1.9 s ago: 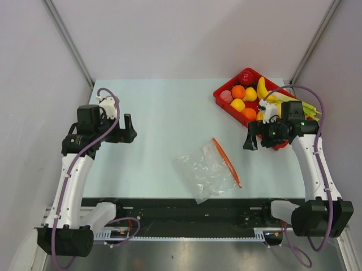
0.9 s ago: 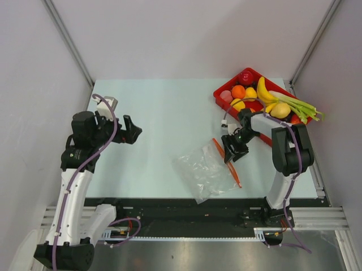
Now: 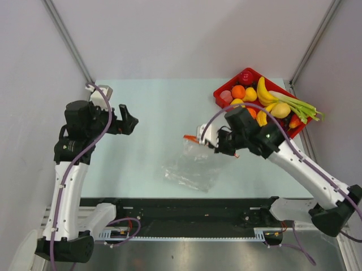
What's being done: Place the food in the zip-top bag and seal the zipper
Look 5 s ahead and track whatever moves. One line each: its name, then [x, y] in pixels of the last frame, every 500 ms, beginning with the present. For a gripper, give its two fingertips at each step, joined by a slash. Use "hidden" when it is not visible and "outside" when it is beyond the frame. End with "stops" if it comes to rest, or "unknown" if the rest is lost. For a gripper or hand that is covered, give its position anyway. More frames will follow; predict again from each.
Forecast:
clear zip-top bag with orange zipper: [197, 164] [194, 169] [193, 172] [193, 172] [188, 161] [184, 162] [181, 156] [161, 138] [158, 140] [168, 141] [172, 139]
robot's left gripper: [118, 117]/[137, 120] [142, 129]/[157, 138] [171, 142]/[180, 154] [186, 152]/[193, 162] [173, 142]/[173, 142] [159, 150]/[159, 150] [164, 141]/[164, 141] [158, 126]/[158, 126] [167, 132]/[167, 132] [178, 136]/[178, 136] [181, 135]/[181, 135]
robot's right gripper: [214, 147]/[214, 147] [196, 159]/[196, 159] [195, 165]/[195, 165] [196, 166]/[196, 166] [207, 167]/[207, 167] [214, 162]/[213, 159] [212, 160]/[214, 137] [242, 119]/[259, 106] [253, 113]/[269, 111] [268, 103]/[285, 95] [276, 115]/[288, 102]

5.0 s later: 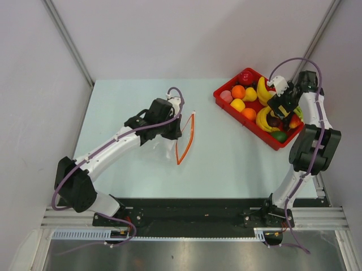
clear zip-top bag with orange zipper: [172, 139] [173, 140] [176, 140] [183, 138] [190, 136] [190, 137] [189, 138] [188, 139] stops
pale yellow pear: [280, 110] [280, 110] [283, 103] [246, 110] [198, 127] [195, 133] [192, 138] [190, 141] stops
dark red apple: [273, 121] [273, 121] [273, 121] hidden hidden hidden hidden [273, 121] [273, 121] [273, 121] [271, 101]
robot's left gripper: [181, 135]/[181, 135] [182, 136]/[182, 136] [183, 136]/[183, 136] [192, 131]/[192, 131] [194, 127]/[194, 127] [189, 129]/[189, 129] [188, 130]/[188, 130] [188, 131]/[188, 131] [187, 132]/[187, 132] stops
robot's right gripper: [276, 115]/[289, 102] [276, 116]/[286, 105] [278, 110]/[287, 102] [245, 102]/[254, 94] [199, 135]/[203, 127] [195, 145]/[203, 131] [231, 111]/[246, 103] [267, 121]/[280, 121] [271, 118]/[284, 118] [267, 122]/[279, 123] [276, 103]/[286, 103]

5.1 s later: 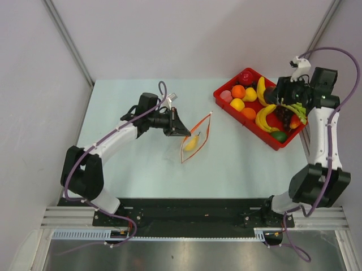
clear zip-top bag with orange zipper: [188, 142] [189, 143] [189, 144] [189, 144] [192, 144] [195, 145] [194, 145] stops
pale yellow pear: [192, 143] [191, 145] [192, 146] [192, 146] [192, 146] [198, 147] stops
dark red apple: [271, 95] [215, 127] [199, 141] [196, 142] [197, 144] [199, 152] [193, 157] [187, 161] stops
robot's left gripper: [191, 135]/[191, 135] [195, 137]/[195, 137] [192, 133]/[192, 133] [191, 133]/[191, 133] [191, 135]/[191, 135] [178, 135]/[178, 135] [172, 140]/[172, 140] [175, 139]/[175, 139] stops
robot's right gripper: [267, 97]/[278, 94] [202, 132]/[207, 123] [198, 146]/[204, 137] [202, 139]/[214, 126] [212, 146]/[214, 144] [219, 138]/[219, 138] [218, 130]/[227, 125] [271, 122]/[286, 121] [278, 133]/[293, 131] [271, 137]/[286, 134] [275, 130]/[288, 127]

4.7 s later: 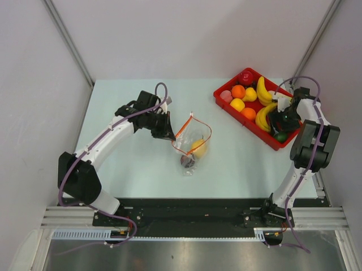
green lime: [279, 136] [279, 136] [278, 136] [279, 136] [281, 136] [279, 128] [256, 111] [211, 134] [199, 151] stops
robot's right gripper: [272, 136]/[285, 133] [279, 122]/[288, 119] [271, 116]/[285, 111] [273, 133]/[287, 130] [272, 138]/[287, 134] [277, 132]/[290, 129] [251, 104]/[263, 98] [190, 133]/[194, 117] [203, 117]/[215, 102] [247, 105]/[262, 101] [244, 111]/[258, 109]

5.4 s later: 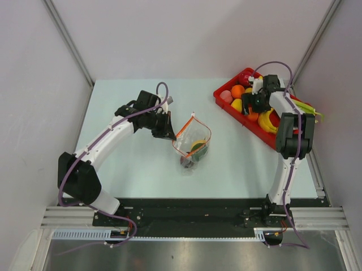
orange: [252, 114] [256, 101] [198, 108] [192, 134] stops
round yellow lemon: [238, 105] [238, 105] hidden [238, 105] [238, 105] [238, 105] [240, 106] [245, 96] [216, 86] [185, 130] [187, 143]
robot's right gripper: [242, 115]/[256, 112] [250, 103]/[262, 101] [197, 111]/[205, 98] [188, 134]/[197, 117] [222, 96]/[239, 87] [234, 97]/[249, 96] [232, 104]/[247, 104] [240, 105]/[252, 106] [211, 89]/[222, 79] [182, 136]/[190, 123] [200, 107]/[215, 97]

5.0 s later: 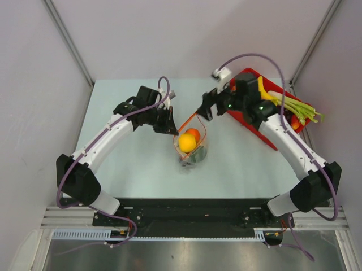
pink peach: hidden [226, 97] [227, 96] [228, 96] [230, 95] [233, 95] [235, 86] [200, 108] [199, 132] [200, 139] [201, 141]
small orange tangerine: [238, 92] [238, 92] hidden hidden hidden hidden [238, 104] hidden [250, 112] [251, 112] hidden
robot's right gripper: [197, 112]/[211, 101] [228, 88]/[243, 93] [223, 92]/[236, 101] [221, 96]/[233, 106] [223, 93]/[234, 103] [229, 93]/[237, 101] [234, 82]/[243, 89] [199, 103]/[209, 99] [192, 135]/[203, 127] [194, 133]/[210, 120] [211, 136]/[212, 136]

